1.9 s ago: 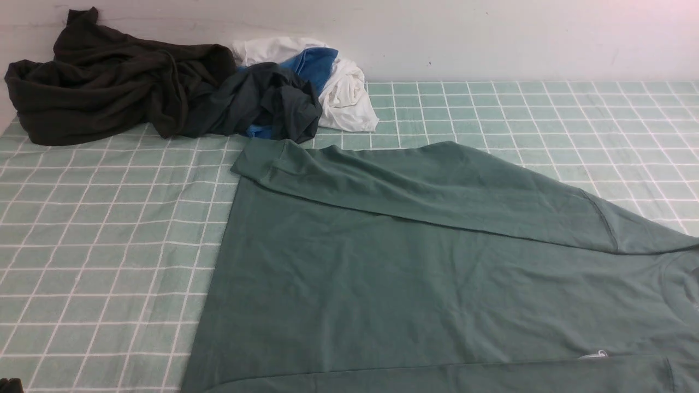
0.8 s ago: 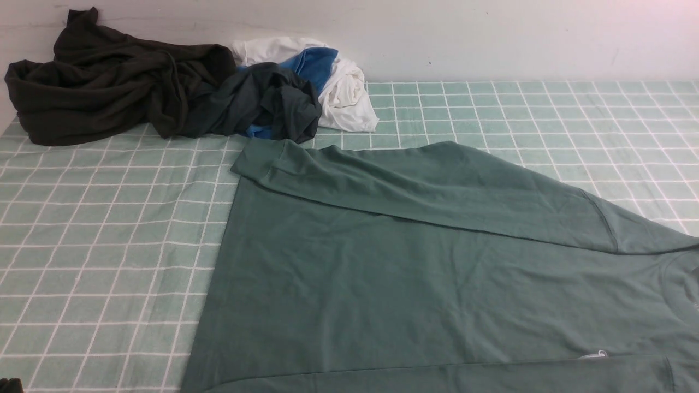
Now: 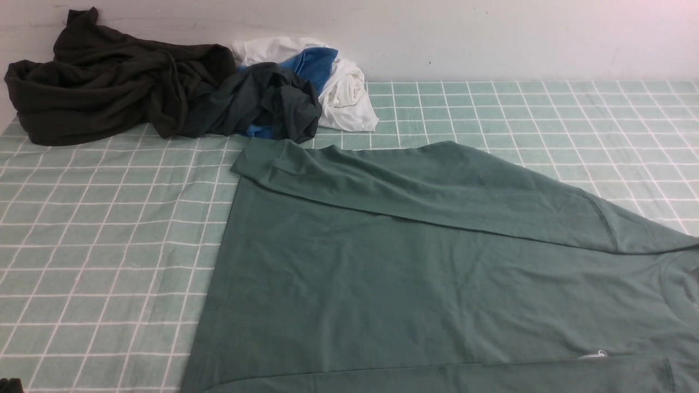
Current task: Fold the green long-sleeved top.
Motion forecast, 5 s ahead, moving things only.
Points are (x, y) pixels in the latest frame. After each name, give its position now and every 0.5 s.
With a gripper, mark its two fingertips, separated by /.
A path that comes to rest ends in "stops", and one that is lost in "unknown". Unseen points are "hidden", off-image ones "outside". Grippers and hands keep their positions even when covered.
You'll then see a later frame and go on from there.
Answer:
robot's left gripper: (14, 390)/(14, 390) (14, 390)/(14, 390) (29, 386)/(29, 386) (67, 378)/(67, 378) (46, 348)/(46, 348) outside (169, 386)/outside (219, 387)/outside outside (266, 271)/(266, 272) (288, 214)/(289, 215)

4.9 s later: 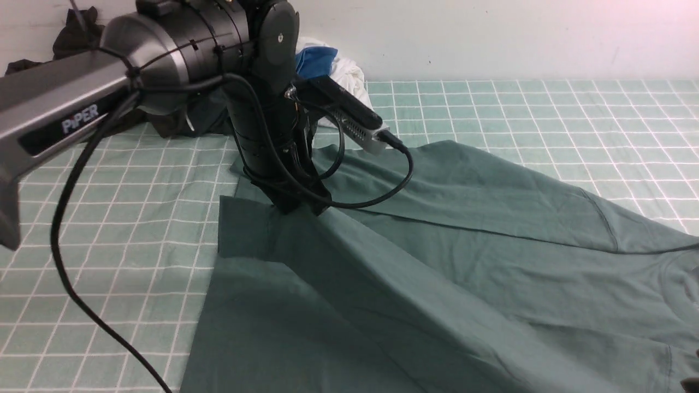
robot's left gripper: (287, 208)/(287, 209) (272, 185)/(286, 199) (216, 162)/(242, 171) (227, 163)/(252, 164) (239, 158)/(239, 158) (247, 131)/(247, 131) (256, 90)/(256, 90) (192, 343)/(205, 346) outside outside outside
robot's right gripper: outside outside (682, 301)/(682, 301) (675, 287)/(675, 287) (675, 287)/(675, 287) (676, 283)/(676, 283) (676, 280)/(676, 280) (658, 298)/(658, 298) (662, 366)/(666, 362) (646, 359)/(651, 354) (649, 363)/(654, 358)

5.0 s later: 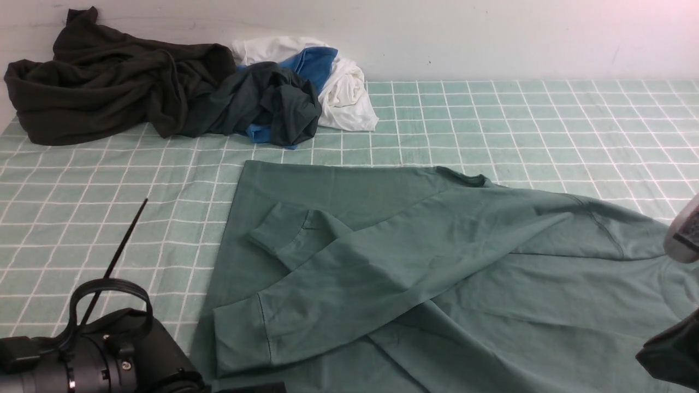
green long-sleeved top: (438, 291) (415, 301) (415, 301) (415, 301) (415, 291) (416, 264) (417, 243) stops
robot's left gripper: outside outside outside outside (161, 370)/(162, 371) (182, 154)/(183, 156) (195, 149)/(203, 157) (185, 151)/(203, 160) (198, 175)/(198, 175) (206, 255)/(206, 255) (207, 283)/(207, 283)
robot's right gripper: (649, 363)/(654, 358) outside outside outside (625, 360)/(625, 357) (581, 194)/(582, 192) (544, 178)/(560, 165) (463, 205)/(491, 196) (457, 156)/(486, 156) (633, 170)/(674, 168) (686, 275)/outside

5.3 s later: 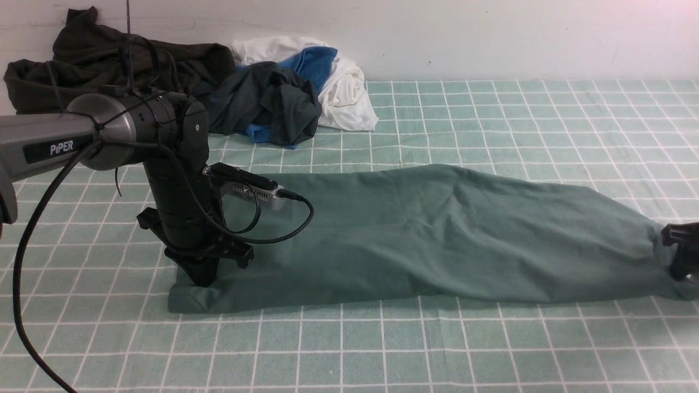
green long-sleeved top: (416, 240) (419, 232) (402, 222) (356, 232) (350, 237) (344, 241) stops
robot's left gripper: (206, 283)/(206, 284) (197, 249)/(197, 249) (105, 140)/(105, 140) outside outside outside stops
robot's right gripper: (675, 278)/outside outside (495, 45)/(499, 44) (250, 163)/(255, 160) (266, 113)/(299, 96) (430, 57)/(432, 56) (665, 147)/(665, 147) (664, 217)/(664, 217) outside outside outside

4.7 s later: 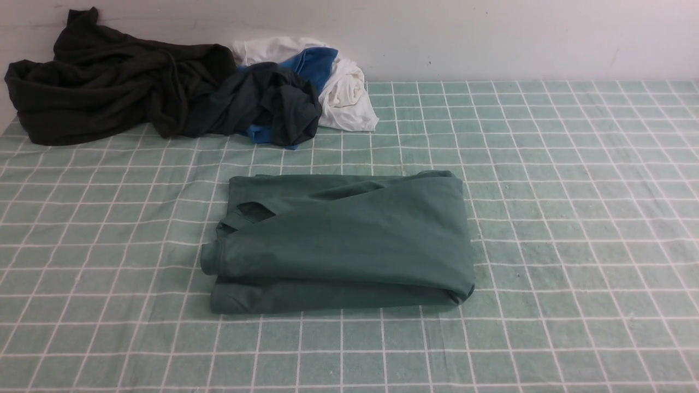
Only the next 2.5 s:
robot's left gripper: outside outside outside (13, 387)/(13, 387) stops

